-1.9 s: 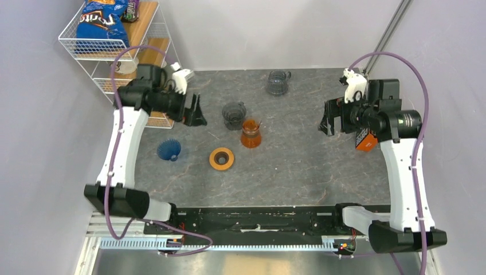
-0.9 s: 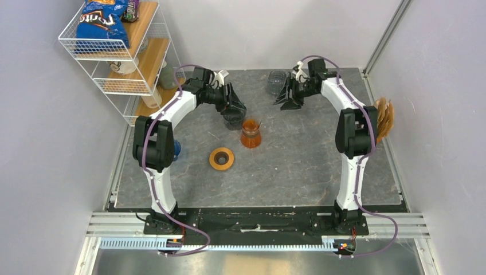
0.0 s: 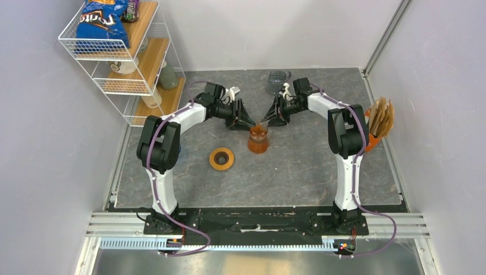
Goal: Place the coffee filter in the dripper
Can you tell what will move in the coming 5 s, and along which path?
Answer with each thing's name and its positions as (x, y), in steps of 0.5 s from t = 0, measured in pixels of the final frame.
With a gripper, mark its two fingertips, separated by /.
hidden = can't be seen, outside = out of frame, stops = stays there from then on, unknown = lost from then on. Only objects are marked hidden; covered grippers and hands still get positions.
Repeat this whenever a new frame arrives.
amber glass carafe: (258, 139) (261, 151) stops
wooden ring holder: (222, 159) (222, 159) (222, 159) (222, 159) (222, 159) (222, 159) (222, 159) (222, 159) (225, 146) (246, 139) (260, 133)
robot's left gripper: (250, 130)/(255, 126) (254, 143)/(260, 139) (245, 135)/(253, 131) (204, 143)/(216, 150) (208, 144)/(217, 148) (215, 148)/(222, 149) (215, 152)/(222, 153) (217, 153)/(219, 153) (218, 140)/(218, 140) (243, 135)/(243, 135) (254, 128)/(254, 128)
robot's right gripper: (262, 121)/(266, 126) (269, 139)/(274, 143) (272, 147)/(277, 151) (286, 145)/(295, 147) (289, 148)/(302, 148) (289, 148)/(300, 149) (289, 148)/(300, 148) (289, 147)/(300, 148) (289, 146)/(299, 146) (285, 135)/(294, 138) (283, 135)/(291, 139)

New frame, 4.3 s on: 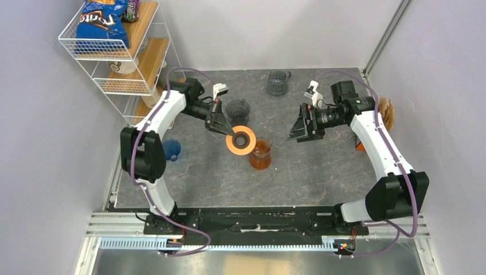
wooden ring holder: (241, 141) (255, 135) (263, 132) (261, 138) (261, 143) stops
robot's left gripper: (234, 134)/(234, 134) (251, 128)/(251, 128) (255, 128)/(255, 128) (253, 135)/(253, 134) (252, 139)/(252, 139) (253, 141)/(253, 141) (248, 141)/(251, 135) (242, 147)/(245, 143) (246, 147)/(248, 145) stops
robot's right gripper: (287, 138)/(296, 140) (284, 135)/(292, 138) (281, 138)/(288, 141) (276, 139)/(282, 143) (274, 139)/(280, 142) (275, 141)/(280, 144) (275, 141)/(281, 145) (273, 143)/(278, 146) (271, 145)/(275, 147) stops

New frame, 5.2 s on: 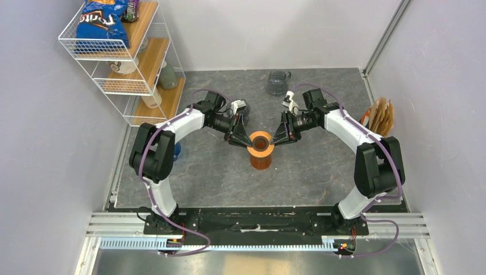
blue ribbed dripper: (169, 150) (169, 150) (169, 150) (169, 150) (169, 150) (169, 150) (169, 150) (171, 149) (173, 148) (184, 142) (215, 125)
robot's left gripper: (250, 147)/(252, 145) (252, 144)/(253, 144) (253, 145)/(254, 144) (250, 146)/(253, 143) (240, 147)/(245, 144) (183, 140)/(193, 144) (149, 153)/(158, 148) (153, 157)/(159, 152) (160, 151)/(163, 149) (168, 151)/(168, 151) (204, 119)/(204, 119)
robot's right gripper: (270, 143)/(273, 144) (272, 142)/(275, 143) (273, 142)/(276, 144) (272, 142)/(277, 145) (271, 139)/(281, 143) (286, 135)/(297, 136) (288, 136)/(299, 137) stops

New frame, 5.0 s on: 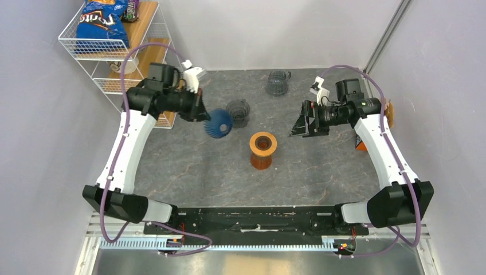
blue ribbed dripper: (218, 123) (256, 135) (261, 134) (263, 136) stops
robot's left gripper: (209, 118)/(209, 118) (248, 128)/(248, 128) (253, 128)/(253, 128) (255, 129)/(255, 129) (256, 131)/(256, 131) stops
robot's right gripper: (289, 134)/(302, 135) (294, 136)/(309, 135) (297, 130)/(313, 127) (288, 130)/(300, 132) (280, 133)/(289, 135) (275, 137)/(283, 139) (274, 137)/(278, 138) stops

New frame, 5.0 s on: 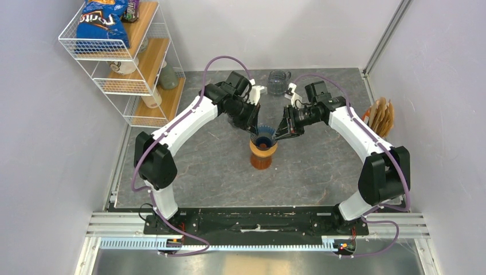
robot's left gripper: (256, 134)/(257, 134) (253, 134)/(258, 136) (249, 132)/(257, 134) (235, 113)/(251, 117) (212, 100)/(230, 111) (213, 110)/(230, 119) (216, 108)/(232, 116) stops
robot's right gripper: (273, 138)/(275, 139) (273, 138)/(276, 139) (271, 137)/(277, 138) (273, 120)/(285, 118) (333, 115)/(354, 112) (372, 109)/(387, 109) (382, 95)/(387, 95) (374, 111)/(376, 111) stops

